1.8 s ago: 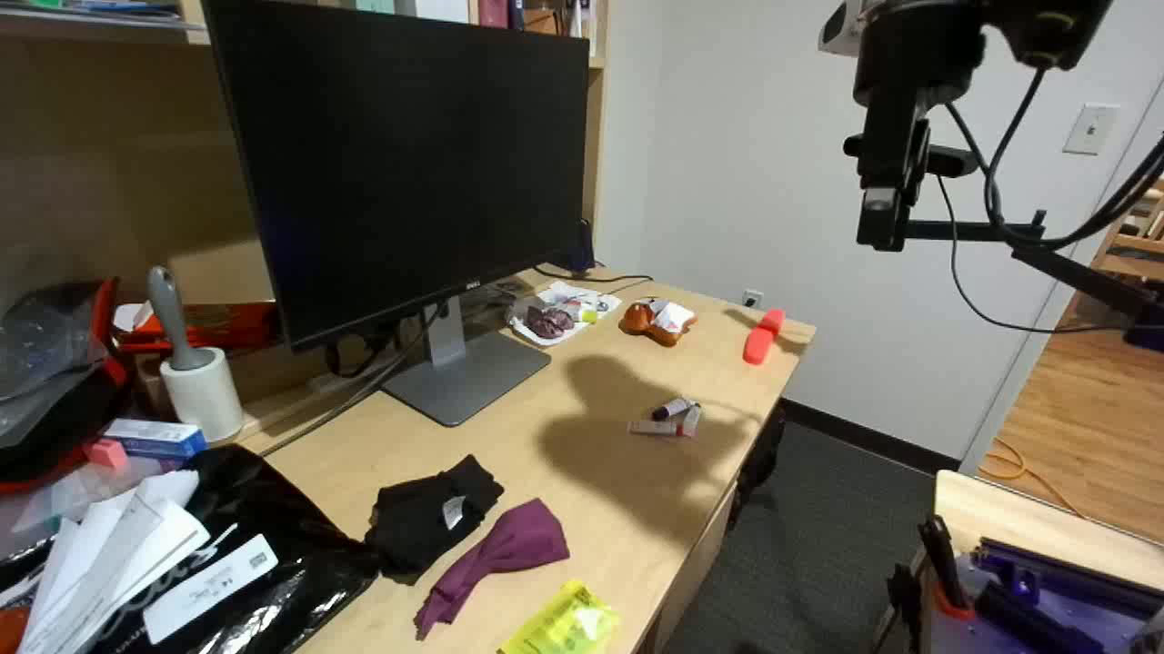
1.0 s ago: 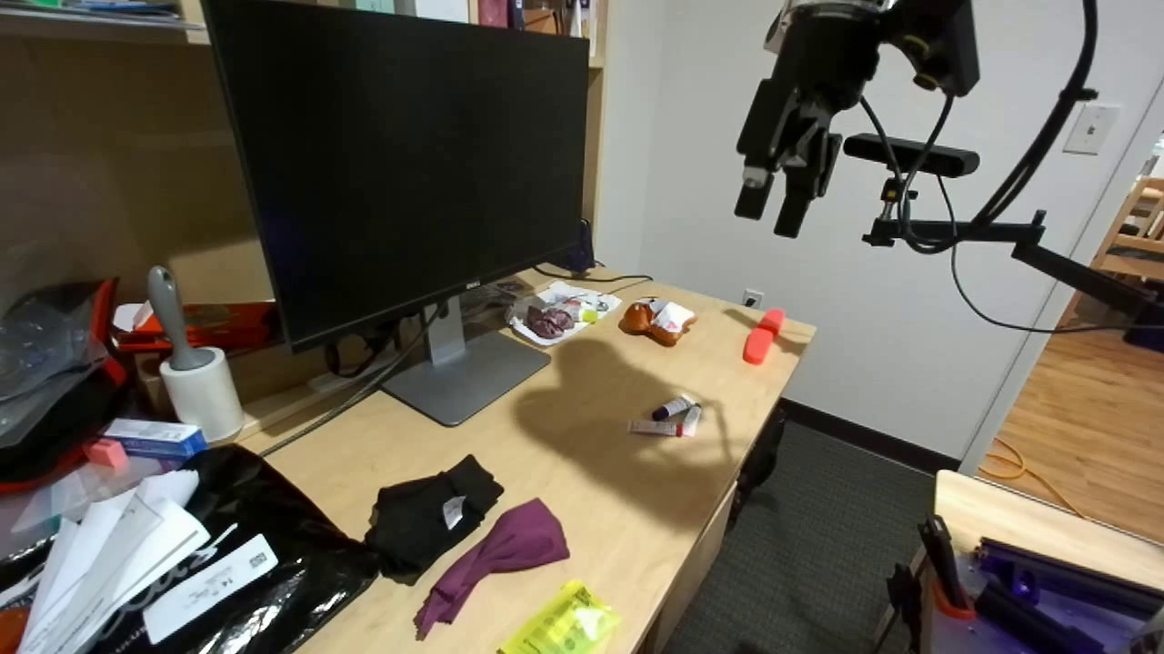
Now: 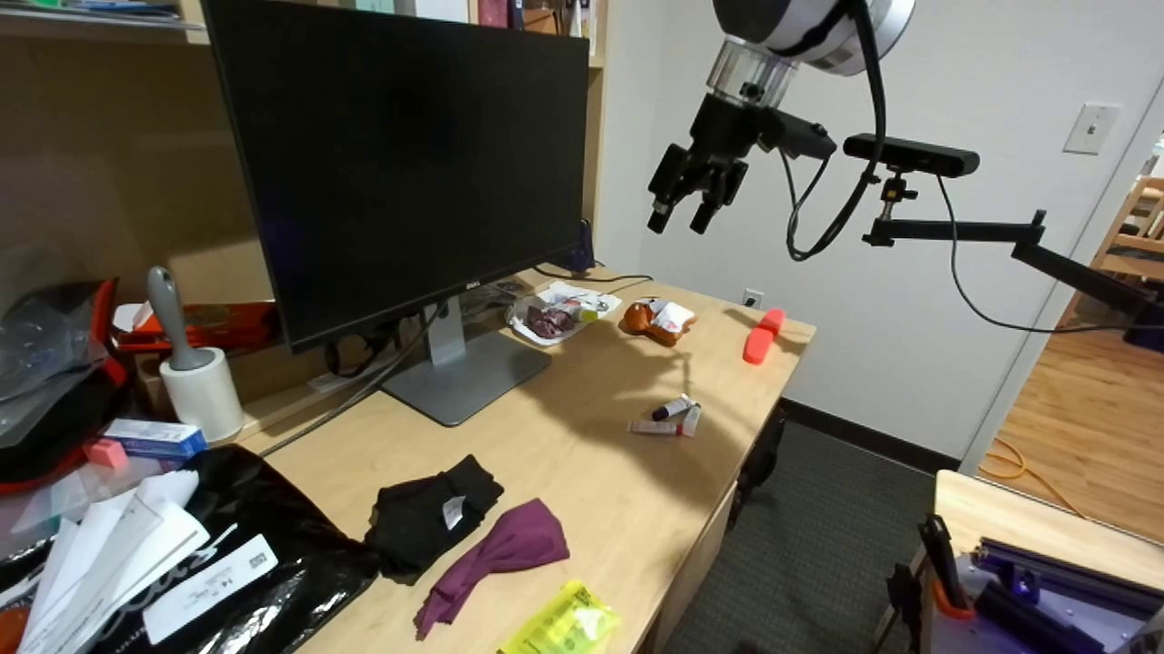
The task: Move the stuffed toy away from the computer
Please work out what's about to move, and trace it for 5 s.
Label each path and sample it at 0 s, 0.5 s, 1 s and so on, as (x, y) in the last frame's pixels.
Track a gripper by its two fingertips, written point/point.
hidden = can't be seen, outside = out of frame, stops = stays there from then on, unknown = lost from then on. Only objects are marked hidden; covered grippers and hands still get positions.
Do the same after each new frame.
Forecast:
gripper: (696, 231)/(656, 231) (692, 236)/(652, 237) (659, 265)/(622, 276) (668, 270)/(635, 284) (693, 273)/(657, 288) (706, 276)/(672, 293) (697, 281)/(670, 301) (695, 288)/(681, 310) (699, 298)/(688, 318) (692, 306)/(679, 323) (671, 313)/(656, 330)

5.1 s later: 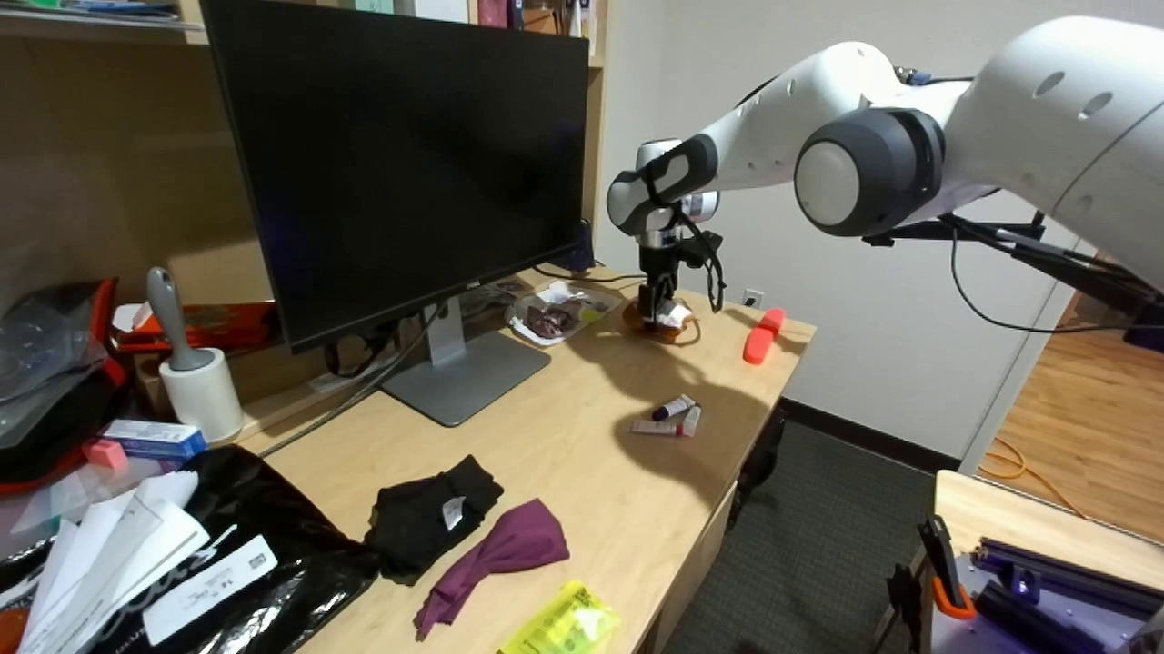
brown stuffed toy: (657, 320) (657, 318) (662, 318) (680, 313) (709, 318) (696, 320) (635, 359) (647, 422) (645, 458) (637, 489) (624, 512)
gripper: (668, 313)/(653, 330) (664, 322)/(656, 331) (668, 324)/(665, 327) (688, 323)/(687, 326) (719, 328)/(718, 331) (705, 329)/(704, 333) (631, 367)/(630, 372) (642, 435)/(642, 441) (647, 442)/(646, 448) (624, 527)/(621, 535) (603, 563)/(598, 571)

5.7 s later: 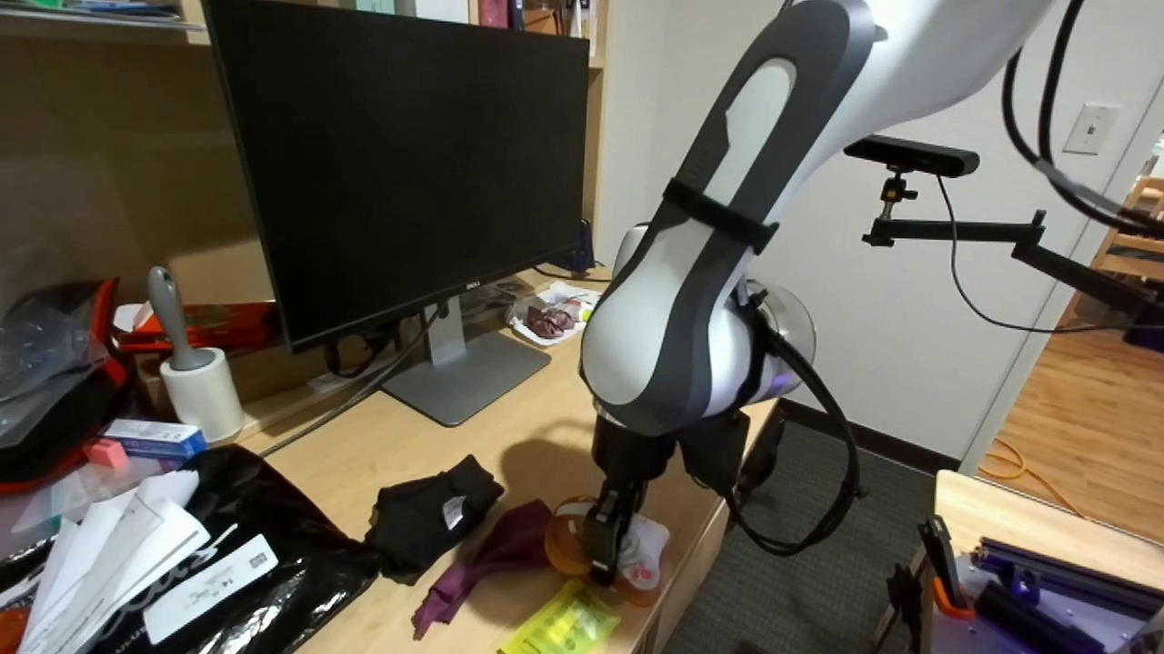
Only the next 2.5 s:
brown stuffed toy: (604, 547) (595, 543) (586, 539) stops
gripper: (618, 550)/(602, 579) (620, 531)/(593, 583) (586, 505)/(561, 561) (577, 408)/(553, 452) (639, 296)/(634, 328) (637, 242)/(607, 269)

